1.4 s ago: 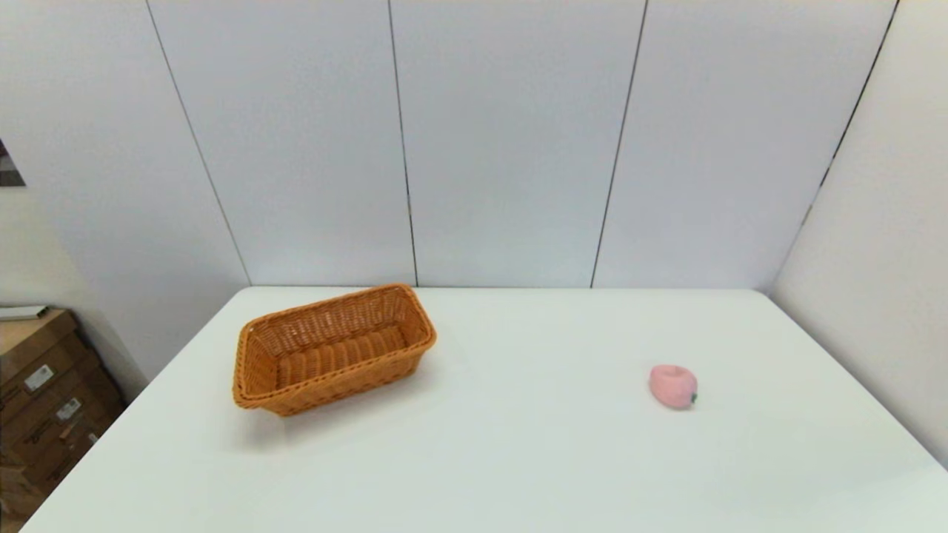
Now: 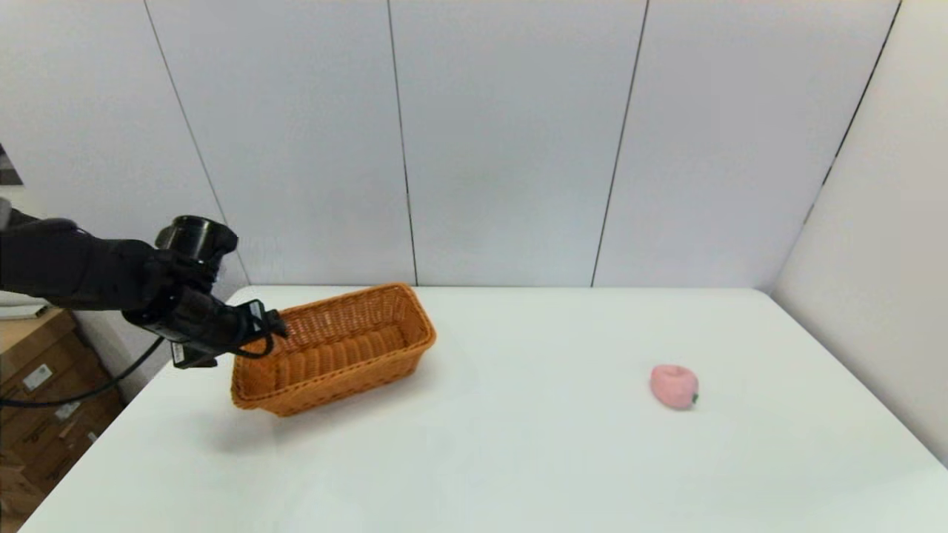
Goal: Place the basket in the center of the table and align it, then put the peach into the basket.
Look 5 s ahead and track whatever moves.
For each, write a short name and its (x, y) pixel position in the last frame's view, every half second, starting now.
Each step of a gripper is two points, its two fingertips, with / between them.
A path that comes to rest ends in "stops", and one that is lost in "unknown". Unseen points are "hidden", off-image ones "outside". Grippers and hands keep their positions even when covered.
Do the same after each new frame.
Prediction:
brown wicker basket: (335, 349) (337, 348) (339, 346) (352, 345) (411, 344) (455, 363) (496, 386) (518, 398) stops
left gripper: (289, 336)/(218, 364) (285, 350)/(231, 370) (280, 364)/(244, 376) (287, 374)/(265, 380) (340, 371)/(319, 377) (379, 381)/(360, 386) (416, 393)/(398, 398) (437, 394)/(399, 407) (344, 335)/(289, 355) (239, 314)/(159, 340) (94, 468)/(28, 506)

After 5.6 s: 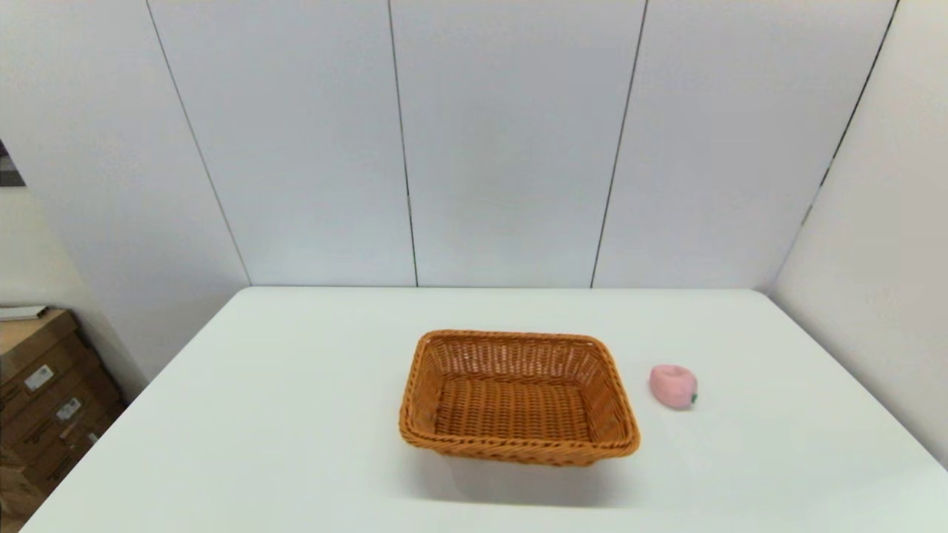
pink peach: (674, 386) (674, 386) (674, 386) (674, 386) (674, 386) (674, 386) (674, 386) (674, 386) (674, 386) (653, 377) (624, 363)
right gripper: outside outside outside outside outside outside (682, 343)/(742, 348) (672, 359)/(722, 365) (662, 375)/(703, 381) (638, 368)/(676, 376) (610, 354)/(647, 363)

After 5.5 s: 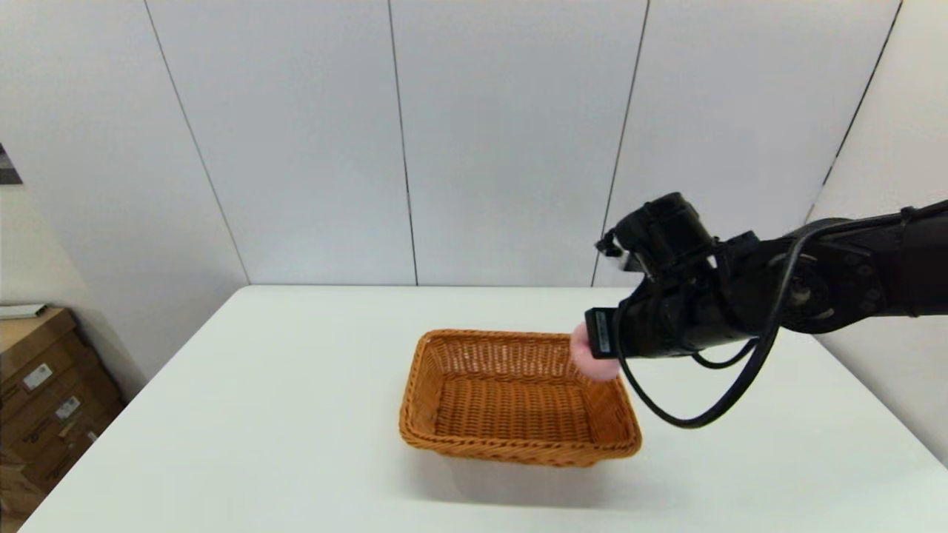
pink peach: (597, 351) (550, 388) (535, 403) stops
right gripper: (584, 341)/(619, 351) (532, 365)/(580, 372) (512, 366)/(572, 373) (605, 314)/(667, 324) (741, 297)/(804, 316) (789, 289)/(855, 310) (849, 354)/(898, 361) (932, 468)/(945, 440) outside outside outside

